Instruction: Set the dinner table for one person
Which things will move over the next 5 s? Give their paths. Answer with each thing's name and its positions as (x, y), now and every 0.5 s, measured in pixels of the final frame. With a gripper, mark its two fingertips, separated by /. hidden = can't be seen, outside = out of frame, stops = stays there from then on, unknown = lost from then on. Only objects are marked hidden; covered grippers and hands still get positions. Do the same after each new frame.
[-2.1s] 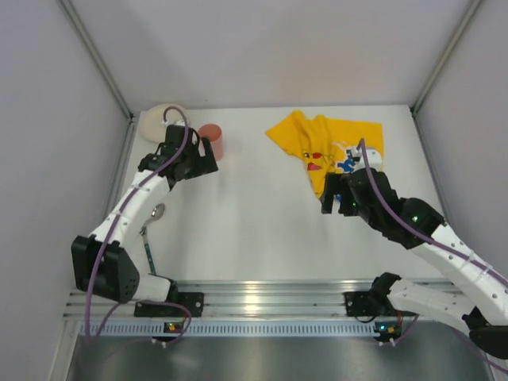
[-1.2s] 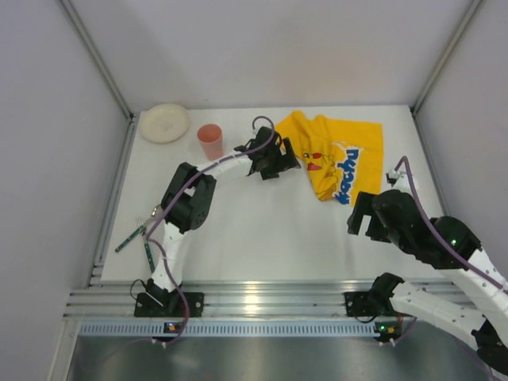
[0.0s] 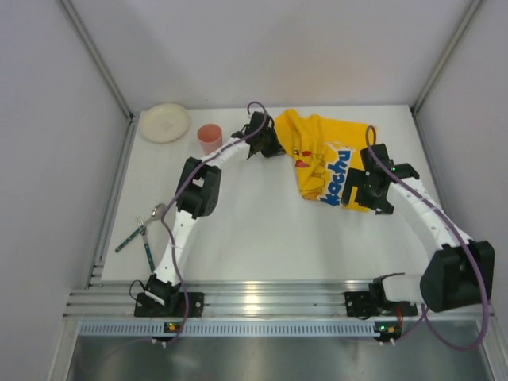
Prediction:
yellow Pikachu placemat: (329, 157) (318, 165) (314, 167) (318, 171) (322, 177) (323, 180) (323, 180) (321, 181) (305, 193) (293, 206) (291, 208)
robot's left gripper: (284, 153)/(284, 153) (271, 170)/(271, 170) (267, 176)/(267, 176) (247, 182)/(247, 182) (222, 179)/(246, 182) (255, 223)/(276, 226) (252, 220)/(273, 223) (266, 214)/(266, 214) (230, 226)/(230, 226) (201, 239)/(231, 238) (221, 218)/(246, 217)
robot's right gripper: (347, 204)/(374, 212) (340, 209)/(364, 220) (358, 205)/(358, 205) (394, 198)/(394, 198) (384, 200)/(402, 213) (380, 191)/(400, 207) (367, 195)/(388, 210) (363, 205)/(385, 218) (358, 205)/(379, 217) (354, 207)/(375, 219) (313, 150)/(335, 156)

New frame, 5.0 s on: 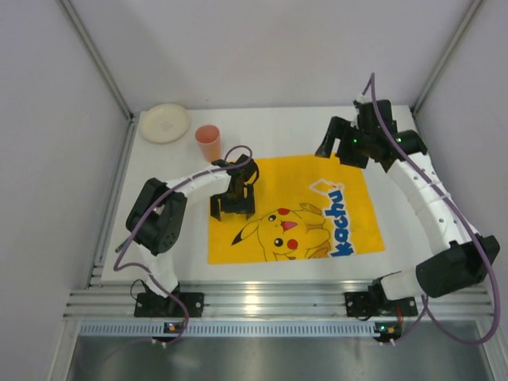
pink cup: (208, 143) (208, 143) (208, 143) (208, 143) (210, 142) (220, 142) (262, 151) (279, 171) (288, 167) (307, 151) (326, 153)
robot's left gripper: (221, 219)/(246, 218) (226, 189)/(251, 187) (203, 147)/(229, 140) (190, 141)/(214, 132) (188, 149)/(197, 145) (202, 138)/(202, 138) (250, 150)/(250, 150) (265, 168)/(265, 168) (248, 157)/(277, 158) (270, 143)/(293, 139) (241, 136)/(254, 124)
robot's right gripper: (316, 154)/(338, 160) (298, 141)/(320, 146) (314, 185)/(337, 190) (322, 196)/(345, 201) (323, 199)/(347, 203) (316, 185)/(340, 188) (283, 137)/(304, 142) (284, 178)/(287, 178) (300, 167)/(301, 167) (318, 152)/(319, 152) (356, 158)/(357, 159)

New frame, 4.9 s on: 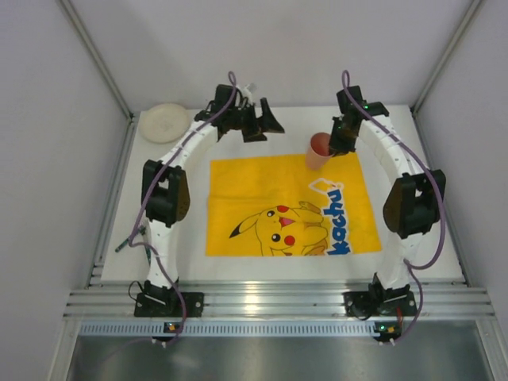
pink cup: (319, 151) (345, 158) stops
cream plate: (164, 123) (164, 123) (164, 123) (164, 123) (164, 123) (169, 122) (198, 132) (248, 153) (281, 187) (286, 197) (284, 198)
robot's left gripper: (266, 138)/(282, 130) (223, 139)/(240, 127) (184, 145)/(203, 132) (160, 159)/(175, 142) (148, 152)/(159, 132) (156, 138)/(156, 138) (179, 143)/(179, 143) (226, 153)/(227, 153) (255, 191)/(255, 191) (255, 197)/(266, 193) (211, 190)/(235, 187)
robot's right gripper: (331, 154)/(332, 154) (361, 162)/(361, 162) (349, 163)/(357, 166) (346, 164)/(366, 171) (356, 163)/(378, 172) (358, 166)/(380, 174) (359, 164)/(380, 173) (359, 164)/(380, 173) (359, 182)/(379, 192) (357, 189)/(378, 198) (353, 194)/(374, 202)

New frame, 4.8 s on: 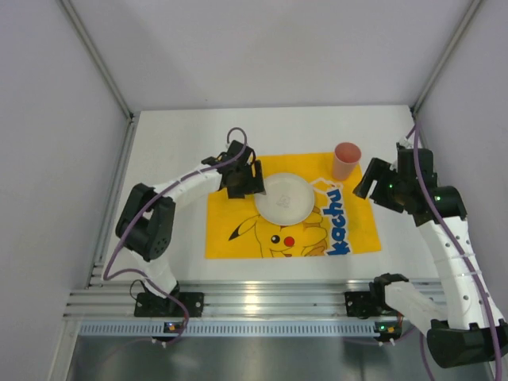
green-handled spoon: hidden (141, 226) (141, 226) (142, 227) (151, 223) (180, 207) (220, 184) (250, 169) (267, 165) (270, 165) (298, 177)
green-handled fork: hidden (147, 245) (147, 245) hidden (153, 242) (160, 242) (173, 241) (179, 240) stops
robot's left gripper: (244, 196)/(264, 192) (155, 213)/(182, 204) (148, 214)/(172, 207) (156, 209)/(169, 206) (160, 205)/(160, 205) (180, 168)/(180, 168) (200, 145)/(200, 145) (257, 128)/(257, 128) (263, 129)/(263, 129) (268, 127)/(268, 127) (258, 147)/(278, 127)
robot's right gripper: (355, 190)/(376, 199) (344, 198)/(365, 205) (341, 196)/(363, 202) (342, 197)/(364, 202) (343, 196)/(366, 202) (339, 185)/(360, 190) (295, 180)/(312, 181) (255, 196)/(272, 191) (266, 182)/(278, 180) (267, 179)/(267, 179) (288, 187)/(288, 187)

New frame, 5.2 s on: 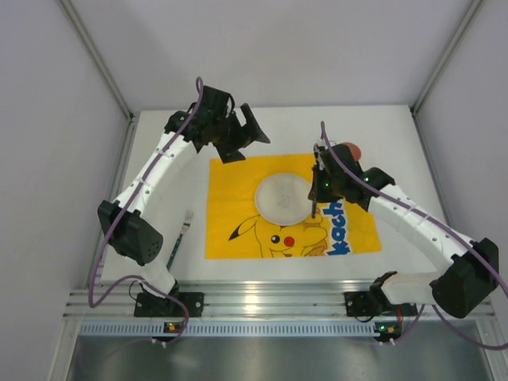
green-handled spoon: (316, 184) (336, 215) (333, 209) stops
green-handled fork: (179, 240) (179, 240) (179, 240) (179, 240) (179, 240) (179, 240) (179, 240) (183, 224) (184, 216) stops
robot's left gripper: (245, 157)/(268, 141) (212, 178)/(236, 164) (195, 191)/(221, 178) (168, 213)/(196, 211) (176, 228)/(200, 226) (179, 230)/(199, 229) (182, 225)/(197, 225) (186, 219)/(192, 219) (192, 168)/(195, 168) (178, 191)/(196, 191) (176, 188)/(191, 187)
robot's right gripper: (311, 197)/(312, 197) (337, 222)/(338, 221) (331, 215)/(345, 214) (331, 193)/(351, 193) (336, 200)/(357, 200) (336, 203)/(356, 202) (337, 204)/(356, 203) (336, 206)/(356, 205) (335, 202)/(355, 202) (341, 210)/(361, 210) (340, 211)/(361, 211)

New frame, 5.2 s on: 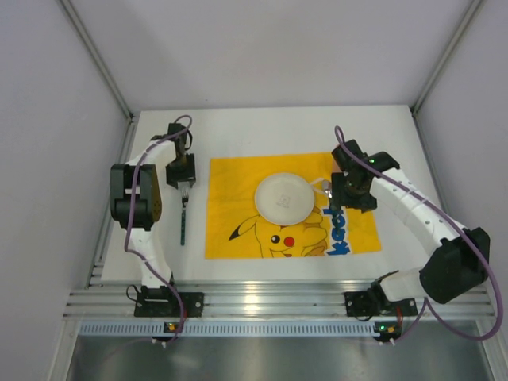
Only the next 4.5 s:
green-handled fork: (183, 215) (184, 216) (188, 214) (201, 212) (217, 215) (226, 213) stops
robot's left gripper: (178, 188)/(191, 187) (184, 190)/(190, 189) (185, 186)/(190, 186) (194, 179)/(200, 178) (214, 187)/(220, 186) (223, 180)/(229, 179) (222, 178)/(237, 177) (219, 161)/(247, 161) (199, 196)/(228, 197) (187, 198)/(216, 196)
robot's right gripper: (340, 211)/(360, 211) (340, 210)/(360, 211) (342, 216)/(362, 217) (343, 222)/(363, 223) (343, 223)/(362, 224) (342, 223)/(362, 224) (341, 223)/(361, 223) (329, 200)/(358, 201) (341, 221)/(365, 222) (332, 226)/(353, 226)

